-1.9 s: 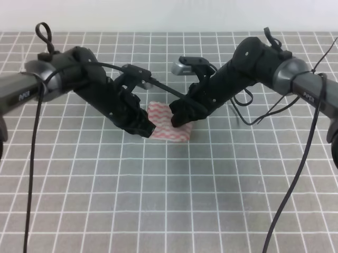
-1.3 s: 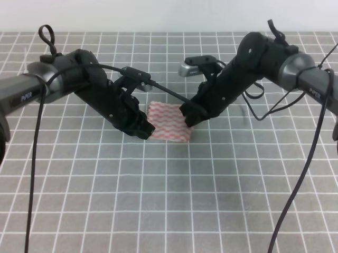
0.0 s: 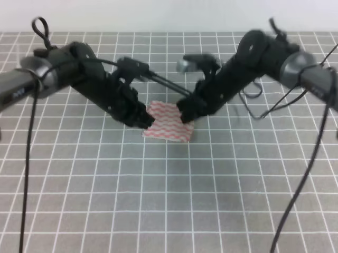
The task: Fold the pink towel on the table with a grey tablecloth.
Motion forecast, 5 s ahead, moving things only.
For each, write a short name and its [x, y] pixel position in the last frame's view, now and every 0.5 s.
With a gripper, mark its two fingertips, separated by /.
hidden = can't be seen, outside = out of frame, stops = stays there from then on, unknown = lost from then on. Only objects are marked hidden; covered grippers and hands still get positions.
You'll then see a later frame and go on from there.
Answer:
left gripper: [147, 128]/[154, 120] [140, 66]/[144, 56] [82, 64]/[85, 50] outside outside outside outside outside outside outside outside
right gripper: [183, 122]/[177, 105] [183, 57]/[182, 40] [228, 26]/[222, 12] outside outside outside outside outside outside outside outside

